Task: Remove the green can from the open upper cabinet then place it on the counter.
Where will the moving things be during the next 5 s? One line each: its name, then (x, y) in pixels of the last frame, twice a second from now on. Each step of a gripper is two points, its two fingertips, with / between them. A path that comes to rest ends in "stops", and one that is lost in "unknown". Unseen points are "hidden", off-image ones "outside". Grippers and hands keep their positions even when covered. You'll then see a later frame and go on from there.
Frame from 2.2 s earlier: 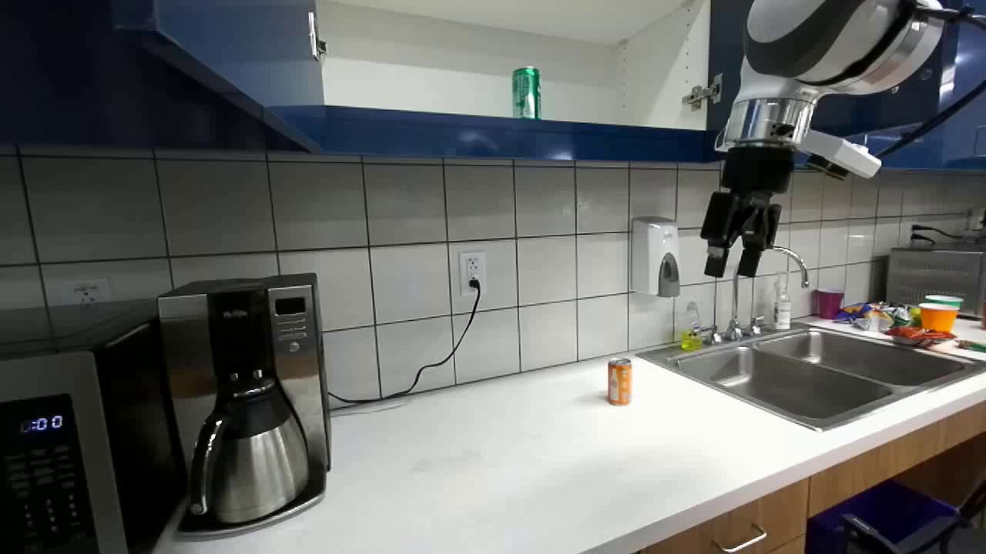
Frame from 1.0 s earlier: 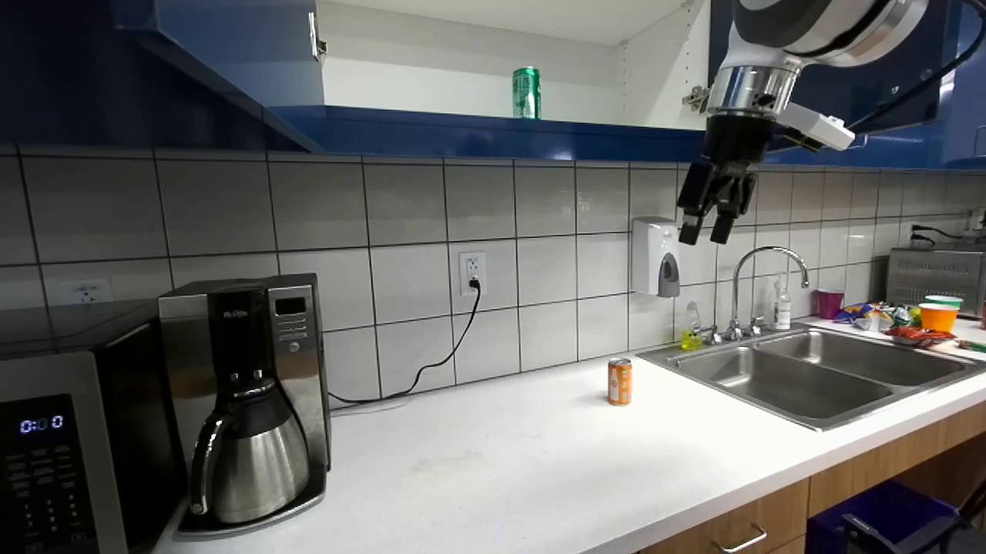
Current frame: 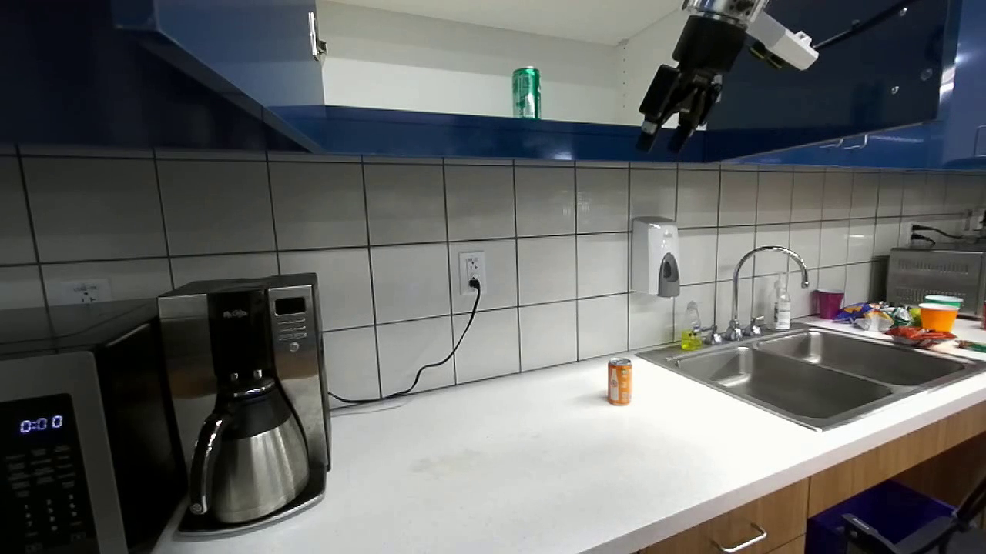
gripper: (670, 151)/(644, 151) (649, 106)/(620, 103) (623, 82)/(591, 78) (595, 75)/(561, 71) (575, 83)/(540, 79) (562, 90)/(526, 86) (555, 90)/(519, 87) (553, 87)/(517, 85) (550, 90)/(515, 87) (546, 91)/(512, 88) (537, 96)/(514, 94)

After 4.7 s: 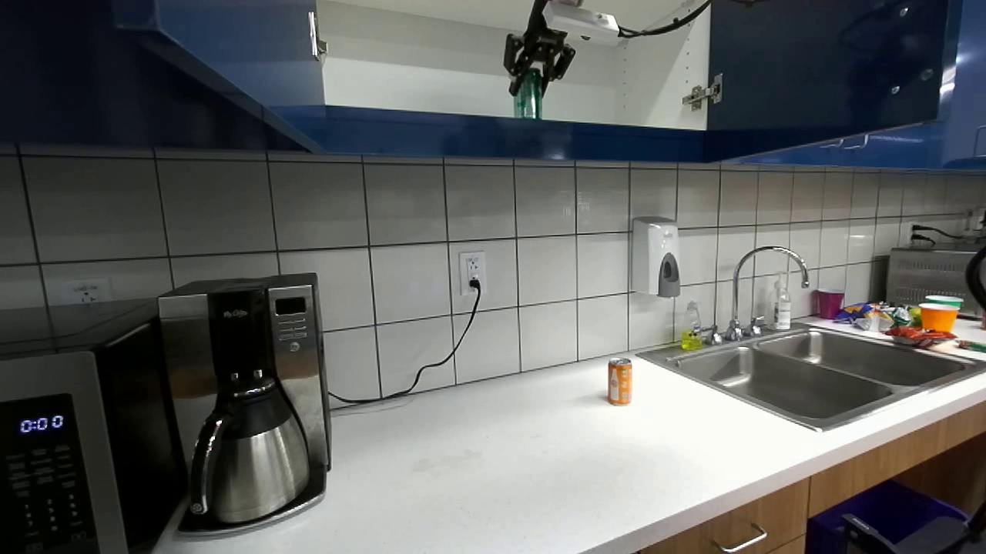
green can: (527, 94) (527, 94) (528, 91) (530, 74) (536, 55) (548, 54) (563, 63) (570, 90) (577, 116) (581, 150) (585, 193)
gripper: (538, 95)/(514, 94) (537, 96)/(514, 94) (538, 92)/(515, 90) (541, 71)/(518, 69) (546, 54)/(522, 51) (558, 52)/(533, 48) (574, 60)/(549, 56) (585, 77)/(559, 74) (589, 107)/(563, 105) (591, 147)/(565, 146) (594, 190)/(569, 191)

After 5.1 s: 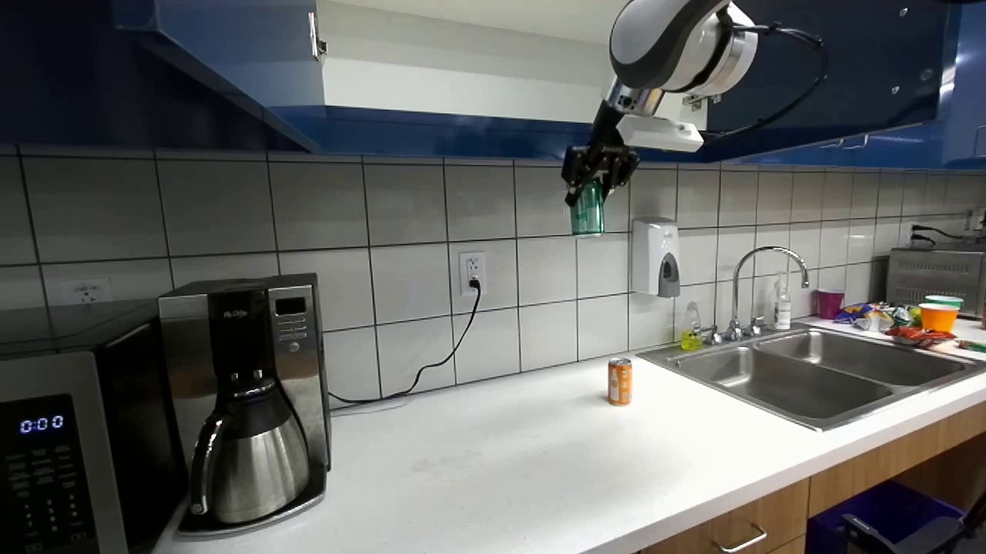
green can: (587, 206) (592, 255) (592, 302) (587, 326) (584, 344) (586, 348) (588, 352) (590, 355) (578, 364) (570, 379) (566, 393)
gripper: (596, 203)/(571, 205) (600, 250)/(576, 253) (599, 293)/(576, 298) (593, 323)/(570, 327) (592, 335)/(568, 341) (593, 336)/(569, 342) (596, 342)/(572, 348) (598, 344)/(575, 350) (587, 351)/(564, 358) (575, 367)/(552, 374) (577, 387)/(555, 394)

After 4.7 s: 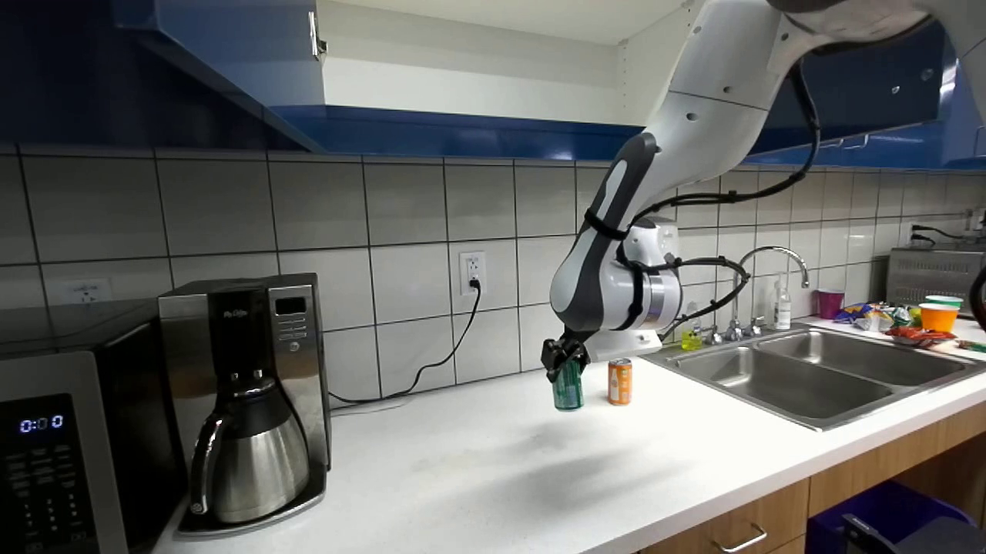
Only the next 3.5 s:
green can: (567, 385) (565, 398) (563, 411) (561, 414) stops
gripper: (575, 374)/(552, 380) (578, 391)/(556, 398) (570, 399)/(548, 407) (565, 400)/(544, 408) (564, 401)/(543, 409) (564, 402)/(543, 410) (570, 399)/(540, 412) (577, 402)/(546, 415)

